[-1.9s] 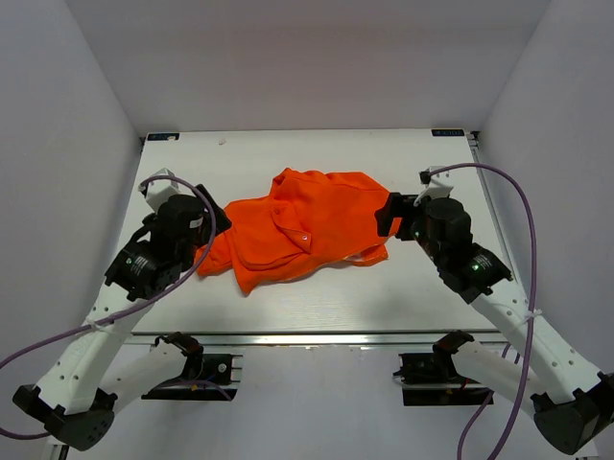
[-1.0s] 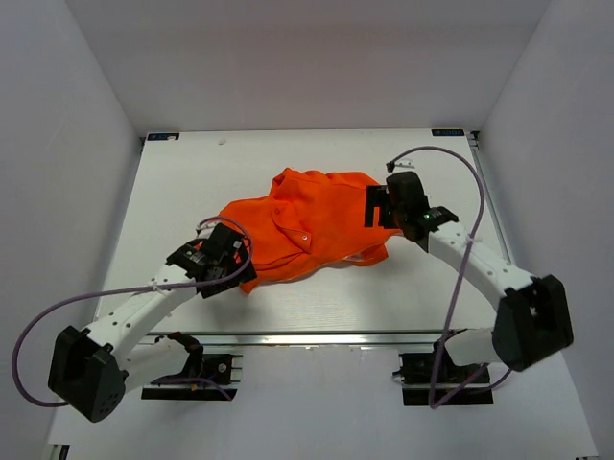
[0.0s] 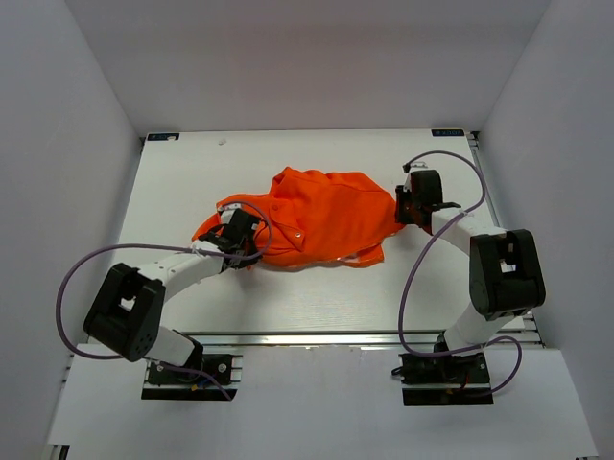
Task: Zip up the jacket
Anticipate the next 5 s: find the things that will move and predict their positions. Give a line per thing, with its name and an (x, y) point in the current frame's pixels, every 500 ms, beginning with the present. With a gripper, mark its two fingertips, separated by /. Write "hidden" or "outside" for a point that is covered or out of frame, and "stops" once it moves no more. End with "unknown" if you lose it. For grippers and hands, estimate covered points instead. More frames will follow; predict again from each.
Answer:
orange jacket: (307, 219) (312, 210) (333, 179) (346, 181) (339, 218) (347, 246) (345, 254) (340, 253) (331, 235) (329, 227) (328, 222)
robot's left gripper: (251, 258)/(251, 258) (220, 183)/(221, 183) (171, 114)/(172, 114) (122, 70)/(122, 71) (213, 115)/(214, 114) (243, 214)/(244, 214) (252, 218)/(278, 212) (272, 208)/(298, 204) (245, 260)/(272, 252) (237, 237)/(265, 226) (251, 221)/(279, 213)
robot's right gripper: (397, 214)/(402, 214) (408, 165)/(408, 165) (512, 44)/(512, 44) outside (414, 67)/(414, 67) (410, 149)/(411, 149) (413, 180)/(442, 186) (384, 250)/(412, 258) (361, 200)/(386, 204) (351, 175)/(376, 177) (417, 235)/(442, 247)

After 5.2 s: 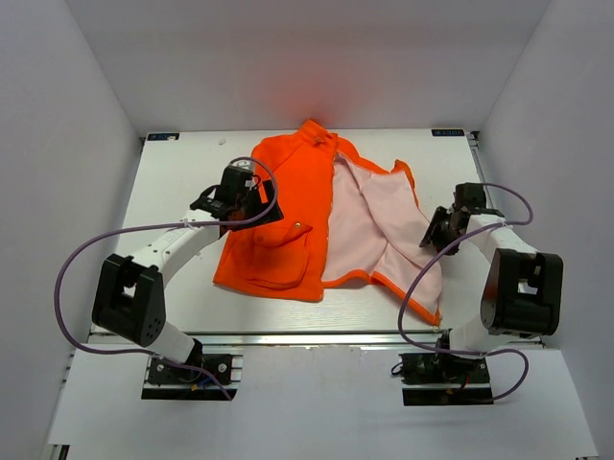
orange jacket: (328, 222) (322, 220) (315, 221) (318, 222) (322, 219) (326, 215) (326, 215) (326, 215) (326, 214) (324, 213) (322, 207)
robot's left gripper: (253, 223)/(281, 215) (253, 229)/(280, 222) (238, 248)/(266, 239) (253, 242)/(280, 235) (254, 250)/(281, 244) (244, 248)/(271, 239) (248, 239)/(275, 230) (249, 253)/(275, 245) (248, 254)/(274, 246) (247, 255)/(274, 248) (298, 263)/(317, 269)
robot's right gripper: (423, 245)/(433, 250) (369, 216)/(370, 216) (306, 235)/(333, 231) (352, 244)/(380, 245) (369, 229)/(395, 232) (378, 204)/(406, 205) (327, 289)/(351, 279) (330, 293)/(353, 287) (331, 289)/(347, 285) (336, 286)/(336, 286) (332, 265)/(332, 265)

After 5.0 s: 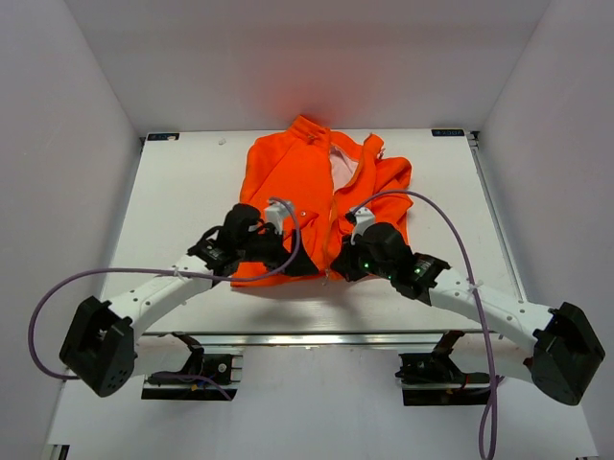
robot's left gripper: (298, 264)/(317, 269) (317, 261)/(330, 266) (312, 274)/(327, 277) (308, 279)/(324, 281) (304, 276)/(321, 278) (309, 261)/(327, 270) (325, 260)/(334, 269) (335, 259)/(340, 264) (343, 268)/(343, 268) (346, 289)/(351, 296) (330, 263)/(346, 278)
robot's right gripper: (332, 265)/(332, 265) (334, 266)/(334, 266) (346, 297)/(348, 296) (343, 306)/(350, 304) (355, 293)/(355, 293) (350, 276)/(350, 276) (343, 259)/(343, 259) (340, 260)/(340, 260) (341, 257)/(341, 257) (346, 244)/(346, 244) (346, 247)/(346, 247)

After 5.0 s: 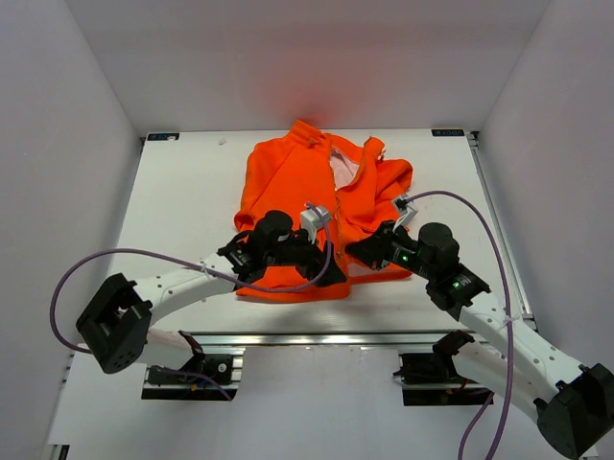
robot's left gripper: (330, 263)/(346, 278) (341, 262)/(346, 268) (339, 262)/(342, 266) (337, 253)/(340, 257) (335, 296)/(337, 298) (322, 289)/(341, 300) (332, 228)/(347, 240) (342, 232)/(351, 242) (346, 240)/(348, 241) stops
robot's right gripper: (346, 247)/(346, 247) (346, 245)/(346, 245) (347, 244)/(347, 244) (344, 242)/(344, 242) (344, 230)/(344, 230) (349, 221)/(349, 221) (352, 227)/(352, 227) stops

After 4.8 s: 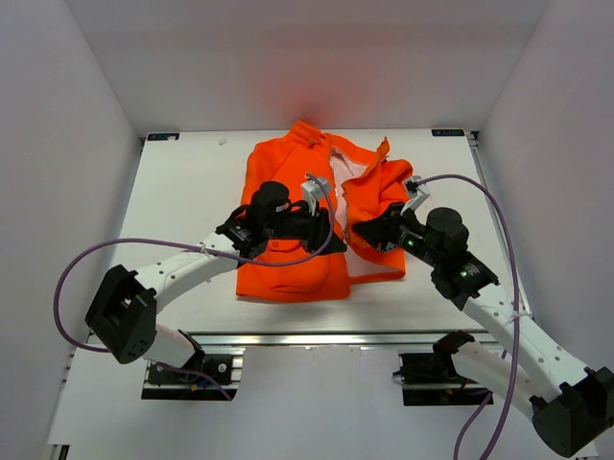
robot's left gripper: (342, 242)/(347, 247) (347, 243)/(347, 243) (338, 240)/(338, 240) (340, 237)/(340, 237) (335, 254)/(335, 254) (336, 253)/(336, 253) (327, 257)/(336, 265) (317, 257)/(332, 265) (349, 244)/(354, 247) (356, 242)/(356, 242) (355, 240)/(355, 240)
robot's right gripper: (353, 226)/(353, 226) (353, 226)/(353, 226) (355, 225)/(355, 225) (350, 224)/(350, 224) (347, 223)/(347, 223) (349, 225)/(349, 225) (352, 223)/(352, 223) (357, 251)/(357, 251) (354, 261)/(354, 261) (350, 262)/(352, 262) (345, 266)/(352, 264)

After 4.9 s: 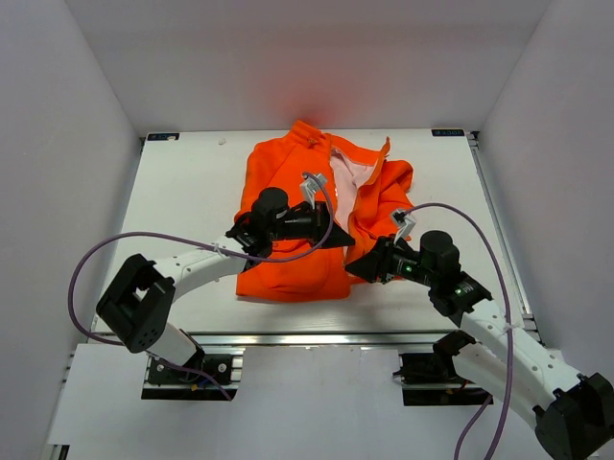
robot's left gripper: (355, 241)/(355, 241) (357, 241)/(357, 241) (345, 243)/(359, 247) (325, 277)/(351, 280) (326, 287)/(354, 288) (320, 282)/(352, 283) (316, 290)/(346, 291) (318, 288)/(346, 289) (332, 286)/(332, 286) (333, 285)/(333, 285) (341, 253)/(341, 253)
robot's right gripper: (345, 266)/(352, 264) (347, 263)/(349, 262) (357, 261)/(357, 261) (390, 261)/(390, 261) (395, 261)/(395, 261) (395, 263)/(395, 263) (395, 263)/(395, 263) (398, 266)/(398, 266) (401, 267)/(401, 267) (386, 268)/(386, 268) (362, 264)/(362, 264)

